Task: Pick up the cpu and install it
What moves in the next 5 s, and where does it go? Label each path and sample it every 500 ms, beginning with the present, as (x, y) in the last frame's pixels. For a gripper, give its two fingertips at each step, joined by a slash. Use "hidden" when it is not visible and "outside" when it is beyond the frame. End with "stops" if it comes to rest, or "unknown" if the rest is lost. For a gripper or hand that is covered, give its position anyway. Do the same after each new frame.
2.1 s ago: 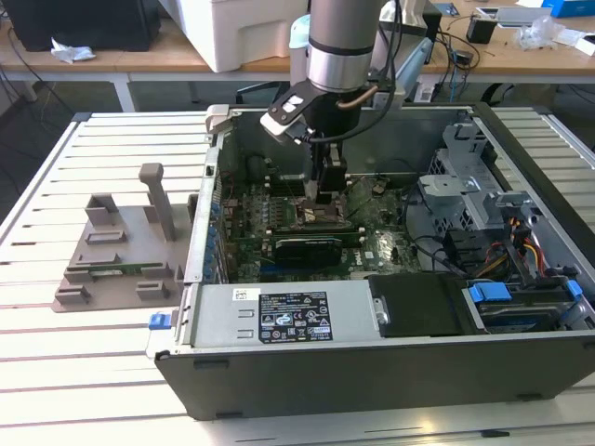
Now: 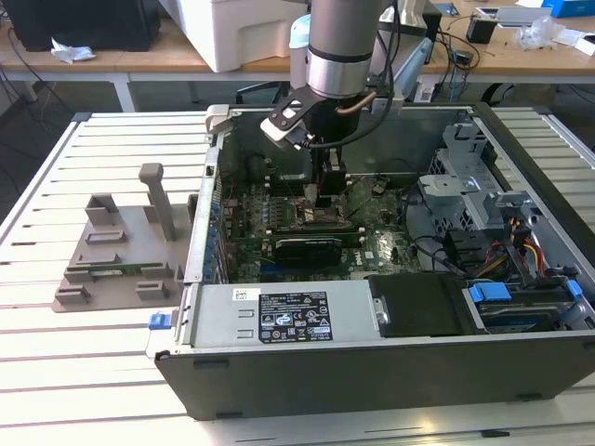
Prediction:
silver square CPU: (321, 194) (320, 196) (320, 197) (320, 199) (319, 202) (319, 204) (319, 207) stops
gripper: (321, 204)/(317, 186) (321, 206)/(317, 187) (321, 207)/(317, 189) (320, 209)/(316, 190) (319, 211)/(315, 193) (319, 215)/(315, 197) (319, 217)/(316, 199) stops

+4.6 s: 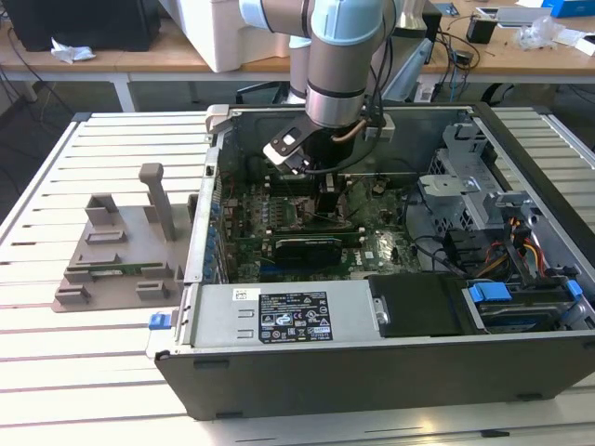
gripper: (319, 220)/(317, 201) (320, 221)/(316, 200) (320, 216)/(317, 195) (320, 204)/(318, 193) (318, 197)/(318, 197) (316, 202)/(316, 202) (316, 206)/(316, 205) (317, 209)/(317, 209) (321, 209)/(321, 209) (322, 201)/(322, 200) (323, 192)/(323, 191)

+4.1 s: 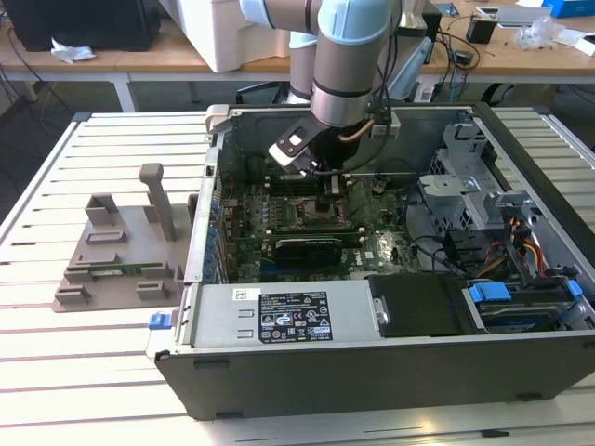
gripper: (321, 208)/(321, 208) (322, 199)/(322, 199) (323, 190)/(323, 189) (324, 178)/(324, 177) (325, 170)/(325, 169) (325, 169)/(325, 169) (325, 169)/(325, 169) (328, 169)/(328, 168) (345, 168)/(345, 168) (362, 168)/(362, 168) (376, 167)/(376, 167)

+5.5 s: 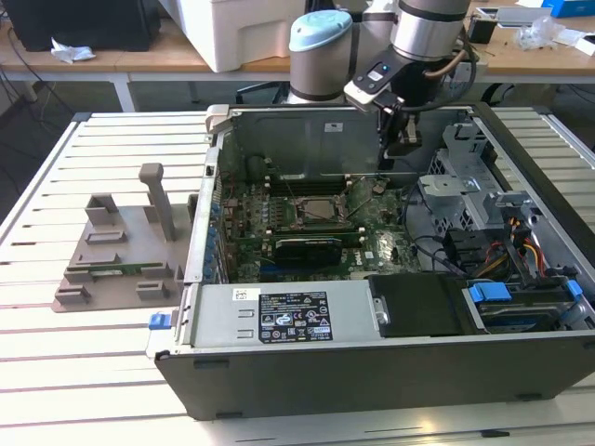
gripper: (383, 167)/(383, 167) (390, 167)/(390, 167) (398, 167)/(398, 166) (400, 170)/(400, 170) (391, 175)/(391, 175) (390, 176)/(390, 175) (387, 177)/(386, 177) (383, 180)/(383, 179) (381, 181)/(381, 181) (379, 188)/(379, 188) (377, 196)/(377, 195)

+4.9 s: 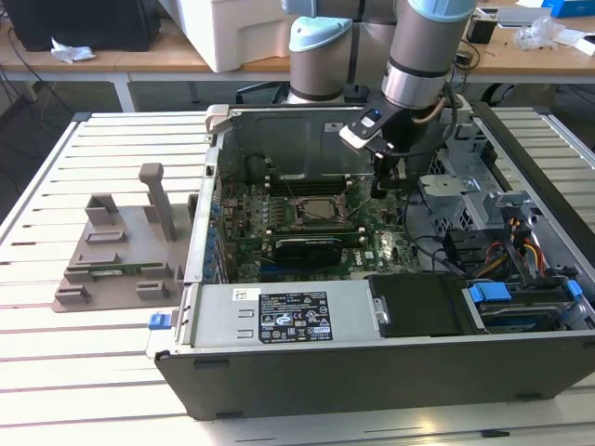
metal CPU socket retention frame: (355, 196) (352, 195) (348, 194) (343, 193) (339, 193) (335, 194) (332, 195) (329, 197) (326, 199) (323, 202) (321, 205)
gripper: (378, 194)/(378, 194) (369, 196)/(369, 196) (361, 196)/(361, 196) (357, 196)/(357, 196) (351, 197)/(351, 196) (347, 197)/(347, 196) (345, 197)/(345, 197) (339, 199)/(339, 199) (333, 202)/(333, 202) (330, 204)/(330, 204) (326, 205)/(326, 205)

